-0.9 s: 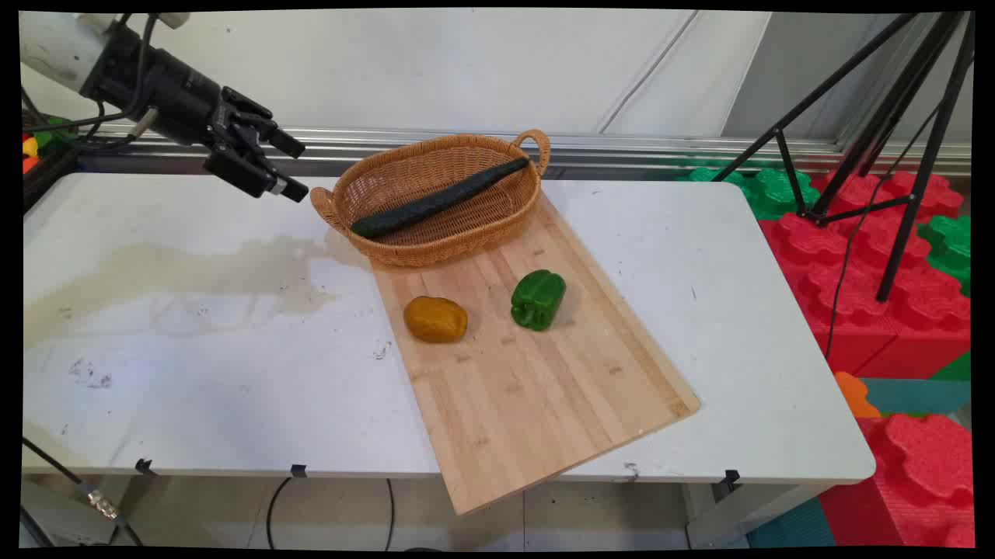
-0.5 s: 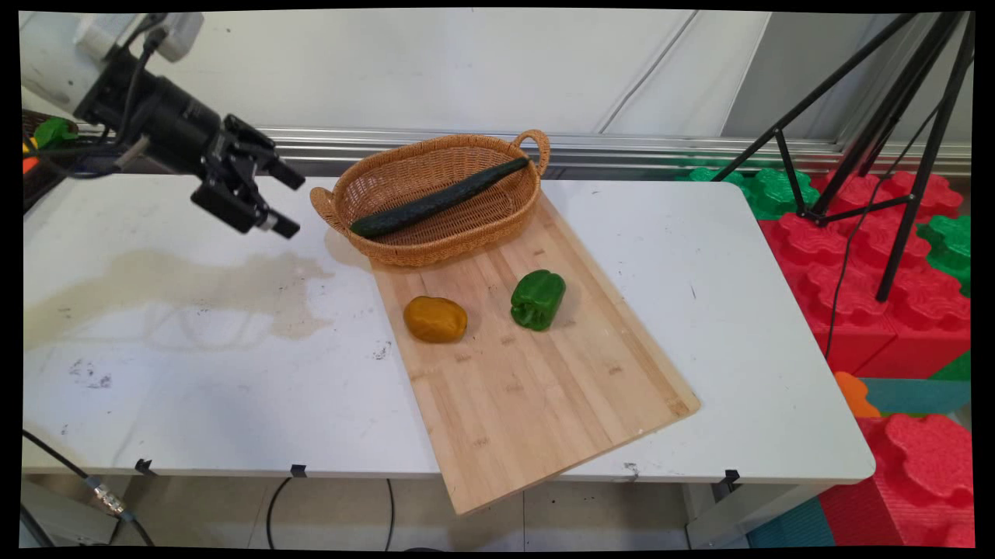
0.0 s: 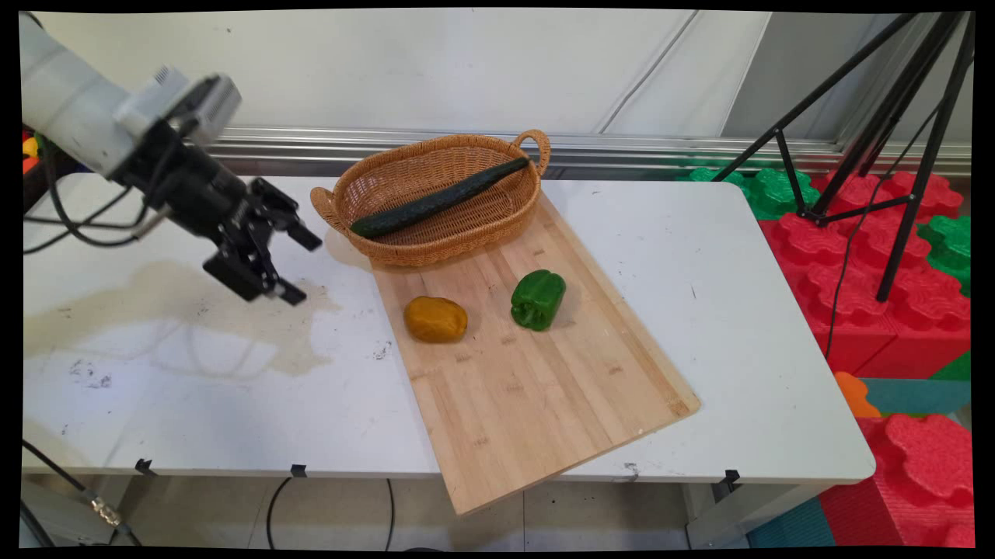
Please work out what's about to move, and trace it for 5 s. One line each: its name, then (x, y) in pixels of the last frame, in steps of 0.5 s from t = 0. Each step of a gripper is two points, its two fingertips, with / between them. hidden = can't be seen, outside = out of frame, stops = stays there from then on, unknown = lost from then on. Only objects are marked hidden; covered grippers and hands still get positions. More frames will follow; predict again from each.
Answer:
yellow-brown potato: (435, 320) (435, 320) (435, 320) (435, 320) (435, 320) (439, 319) (435, 309) (422, 278) (401, 218) (380, 169) (364, 151)
black robot gripper: (303, 298)/(319, 245) (344, 336)/(361, 280) (381, 343)/(395, 287) (402, 342)/(413, 287) (416, 342)/(427, 289) (428, 335)/(432, 295) (424, 328)/(428, 289) (411, 297)/(410, 257) (394, 238)/(391, 201) (377, 187)/(371, 156) (364, 166)/(358, 140)

